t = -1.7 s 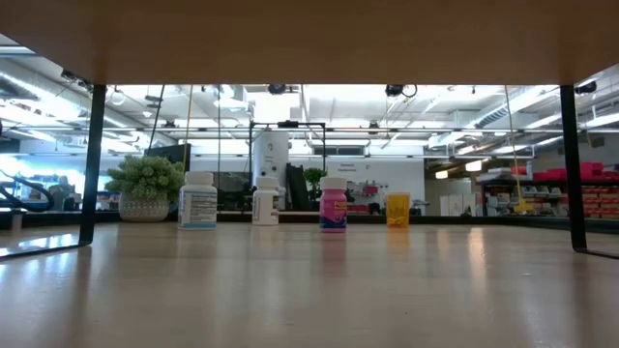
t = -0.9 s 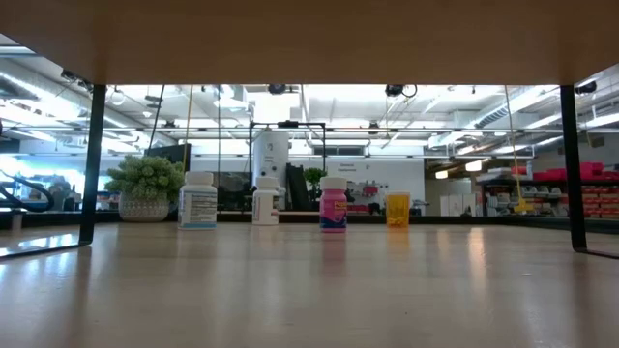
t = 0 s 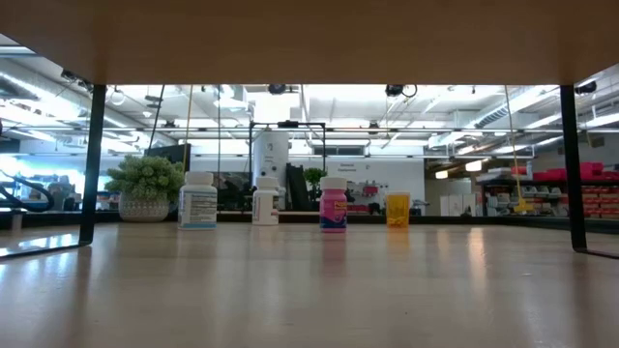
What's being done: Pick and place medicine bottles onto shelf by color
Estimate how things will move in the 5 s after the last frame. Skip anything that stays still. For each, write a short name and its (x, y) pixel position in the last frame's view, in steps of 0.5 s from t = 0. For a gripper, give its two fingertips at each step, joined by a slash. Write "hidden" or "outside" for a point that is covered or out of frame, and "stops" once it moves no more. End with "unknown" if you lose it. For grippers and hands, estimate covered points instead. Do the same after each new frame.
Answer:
pink medicine bottle: (333, 205) (333, 205) (333, 205) (333, 205) (333, 205) (333, 205) (333, 205) (333, 205) (333, 205) (334, 205) (360, 157)
black robot gripper: outside outside outside outside outside outside (320, 150)/(336, 159) (329, 175)/(343, 182) (333, 183)/(342, 188) (334, 186)/(340, 188) (357, 134)/(362, 137)

